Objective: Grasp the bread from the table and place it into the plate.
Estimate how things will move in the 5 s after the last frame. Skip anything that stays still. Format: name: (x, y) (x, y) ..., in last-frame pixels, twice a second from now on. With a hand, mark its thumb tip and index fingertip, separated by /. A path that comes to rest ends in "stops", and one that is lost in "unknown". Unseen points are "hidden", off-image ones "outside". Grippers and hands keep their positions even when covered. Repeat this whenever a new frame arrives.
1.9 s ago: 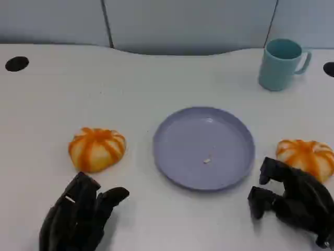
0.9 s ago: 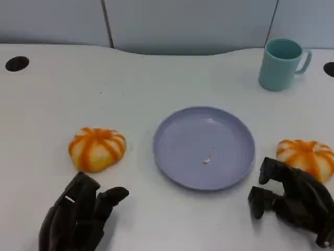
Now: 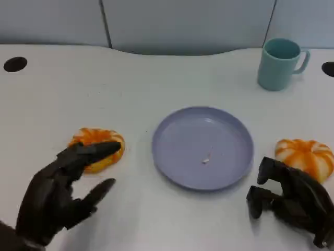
orange striped bread roll: (97, 150) (97, 150) (97, 150) (97, 150) (97, 150) (98, 147) (107, 135) (118, 112) (154, 98) (192, 111) (203, 131)
left robot hand: (114, 181)/(120, 145) (115, 178)/(123, 115) (102, 173)/(115, 111) (91, 170)/(108, 113) (91, 175)/(106, 128) (96, 175)/(110, 131) (101, 161)/(116, 130) (112, 140)/(125, 109) (144, 127)/(161, 96) (177, 136)/(202, 107) (184, 150)/(214, 126)
right robot hand: (255, 216)/(260, 183) (253, 218)/(258, 183) (250, 220)/(255, 185) (249, 222)/(252, 187) (248, 224)/(252, 189) (247, 227)/(251, 192) (248, 227)/(252, 192) (248, 227)/(252, 192) (247, 227)/(251, 191) (246, 225)/(251, 191) (244, 225)/(249, 191)

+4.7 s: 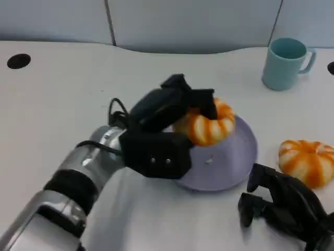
orange striped bread roll: (204, 122) (203, 137) (201, 150) (198, 158) stops
left robot hand: (185, 143)/(214, 117) (184, 155)/(215, 132) (181, 162)/(213, 137) (176, 165)/(209, 125) (179, 149)/(198, 94) (155, 161)/(177, 111) (130, 174)/(156, 127) (106, 187)/(136, 144) (113, 195)/(121, 168) (120, 203)/(107, 192) (123, 207)/(101, 202)

